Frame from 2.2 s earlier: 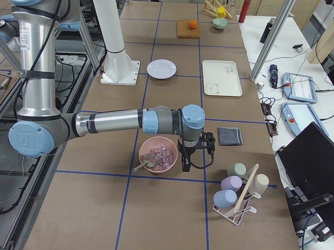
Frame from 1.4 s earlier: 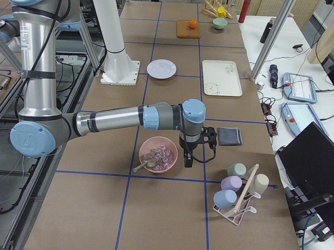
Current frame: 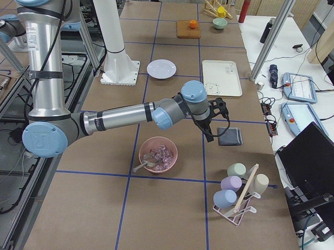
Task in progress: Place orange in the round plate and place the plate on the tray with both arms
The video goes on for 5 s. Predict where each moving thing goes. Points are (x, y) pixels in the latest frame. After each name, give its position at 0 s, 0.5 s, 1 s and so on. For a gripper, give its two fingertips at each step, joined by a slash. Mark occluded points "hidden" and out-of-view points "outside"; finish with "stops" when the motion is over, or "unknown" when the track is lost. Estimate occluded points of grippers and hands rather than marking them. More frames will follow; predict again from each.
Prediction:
orange: (193, 24) (193, 24) (193, 24) (193, 24) (193, 24) (193, 23) (193, 24) (191, 29) (182, 41) (167, 60) hidden
robot's left gripper: outside (195, 4)/(193, 8) (195, 15)/(193, 20) (196, 19)/(194, 24) (195, 22)/(192, 27) (194, 25)/(192, 29) (195, 24)/(194, 27) (192, 29)/(192, 32) (176, 48)/(177, 53) (161, 65)/(162, 70) (160, 70)/(160, 76)
robot's right gripper: (203, 122)/(209, 138) (196, 104)/(198, 118) (191, 101)/(193, 114) (191, 101)/(193, 114) (191, 102)/(193, 115) (191, 102)/(193, 115) (192, 101)/(193, 114) (191, 95)/(191, 108) (191, 88)/(189, 101) (190, 85)/(188, 98) (189, 84)/(188, 97)

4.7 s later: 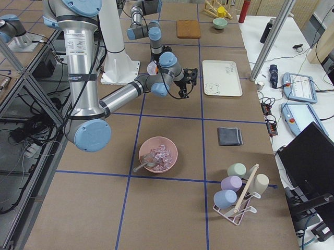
robot's left gripper: (160, 69)/(160, 75) (160, 69)/(160, 76) (167, 59)/(167, 66) (185, 37)/(184, 43) (195, 14)/(194, 20) outside/(192, 2) outside stops
robot's right gripper: (189, 84)/(188, 97) (190, 83)/(188, 96) (189, 79)/(186, 91) (180, 70)/(176, 83) (169, 67)/(163, 78) (161, 66)/(154, 77) (157, 66)/(151, 77) (156, 68)/(150, 77) (158, 72)/(153, 81) (160, 75)/(156, 81) (161, 75)/(158, 80)

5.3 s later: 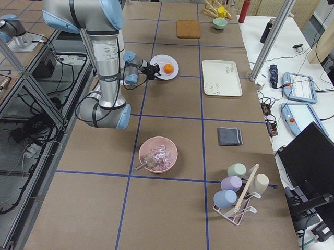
orange: (169, 68) (170, 67) (182, 66) (195, 65) (209, 64) (217, 68) (224, 73) (226, 74) (226, 75) (225, 75) hidden
round white plate: (164, 67) (166, 66) (177, 65) (191, 63) (204, 62) (212, 67) (220, 71) stops
robot's right gripper: (161, 76)/(159, 79) (164, 72)/(163, 73) (169, 66)/(168, 67) (178, 61)/(178, 62) (197, 65)/(197, 66) (217, 72)/(217, 72) (220, 74)/(219, 75) (214, 67)/(208, 77) (211, 71)/(207, 81) (213, 76)/(213, 86) (216, 105)/(220, 117)

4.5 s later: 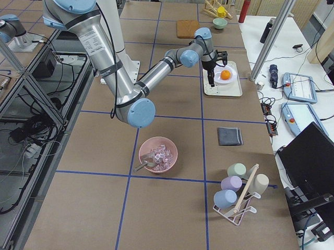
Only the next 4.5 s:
robot's right gripper: (212, 75)/(212, 85) (216, 102)/(220, 114) (203, 135)/(210, 150) (186, 154)/(190, 172) (184, 154)/(187, 172) stops

